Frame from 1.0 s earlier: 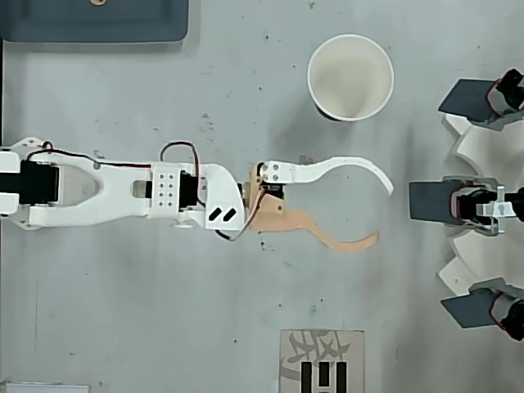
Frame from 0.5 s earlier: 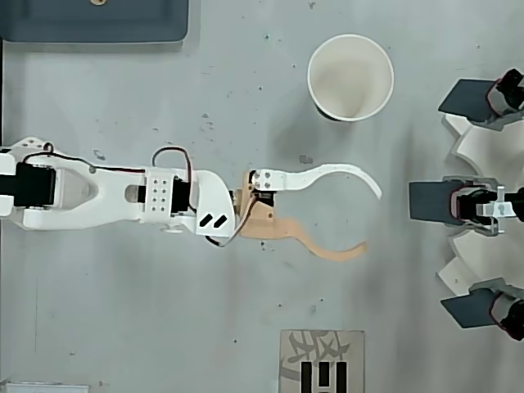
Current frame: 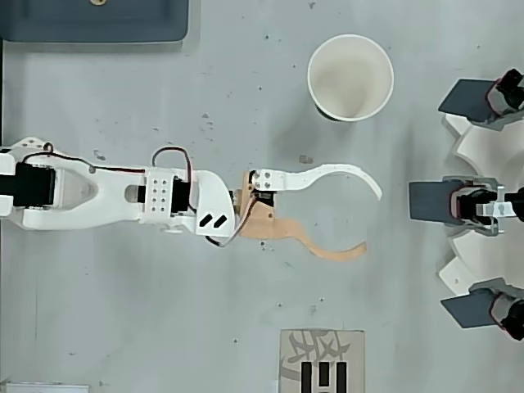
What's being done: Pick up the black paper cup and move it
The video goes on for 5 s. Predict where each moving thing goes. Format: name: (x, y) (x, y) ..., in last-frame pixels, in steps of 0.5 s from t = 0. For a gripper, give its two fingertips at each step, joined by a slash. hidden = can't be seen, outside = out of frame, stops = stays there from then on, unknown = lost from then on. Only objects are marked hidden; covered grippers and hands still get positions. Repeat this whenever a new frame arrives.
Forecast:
gripper: (345, 215)/(346, 201) (340, 215)/(341, 200) (310, 213)/(311, 198) (283, 211)/(285, 192) (259, 209)/(261, 170) (250, 173)/(246, 123) (255, 147)/(245, 92) (292, 125)/(279, 72) (318, 119)/(306, 67) (343, 107)/(330, 54) (355, 88)/(340, 38)

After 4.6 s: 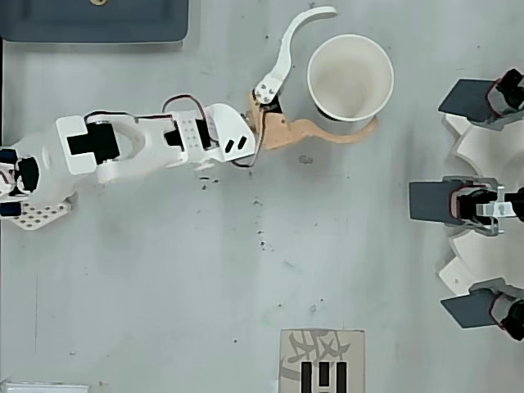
black paper cup with white interior: (350, 79) (350, 79) (350, 79) (350, 82) (342, 92) (323, 108) (302, 128) (291, 156) (280, 184) (295, 199) (331, 201)
gripper: (349, 99)/(334, 46) (356, 87)/(343, 44) (357, 87)/(349, 62) (355, 89)/(351, 77) (348, 92)/(345, 80) (330, 121)/(327, 109) (308, 134)/(305, 122) (283, 146)/(281, 134) (279, 186)/(279, 174) (299, 204)/(299, 192) (332, 205)/(333, 193)

